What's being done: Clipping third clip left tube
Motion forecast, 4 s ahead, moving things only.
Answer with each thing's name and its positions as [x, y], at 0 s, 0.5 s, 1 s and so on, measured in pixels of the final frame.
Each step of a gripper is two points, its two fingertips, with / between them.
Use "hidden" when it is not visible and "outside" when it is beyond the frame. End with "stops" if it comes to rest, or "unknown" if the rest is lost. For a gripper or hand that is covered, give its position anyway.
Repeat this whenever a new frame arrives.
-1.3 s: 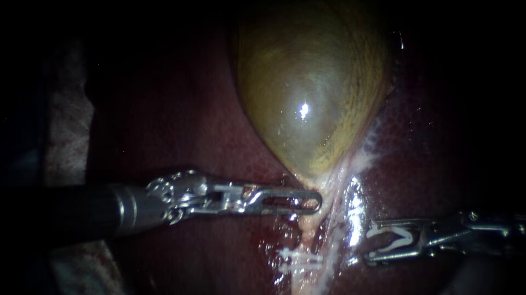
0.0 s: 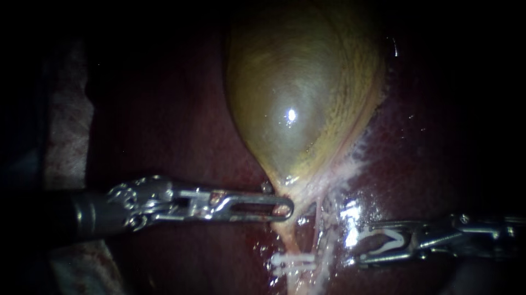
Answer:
white surgical clip: [381, 243] [353, 241] [324, 239] [309, 239] [301, 240] [295, 238] [286, 238] [281, 236] [278, 235]
right gripper: [362, 227]/[356, 264] [335, 224]/[325, 259] [308, 220]/[295, 255] [293, 222]/[281, 253] [286, 224]/[274, 255] [280, 223]/[269, 252] [272, 224]/[260, 251] [268, 223]/[255, 248] [261, 228]/[255, 240]

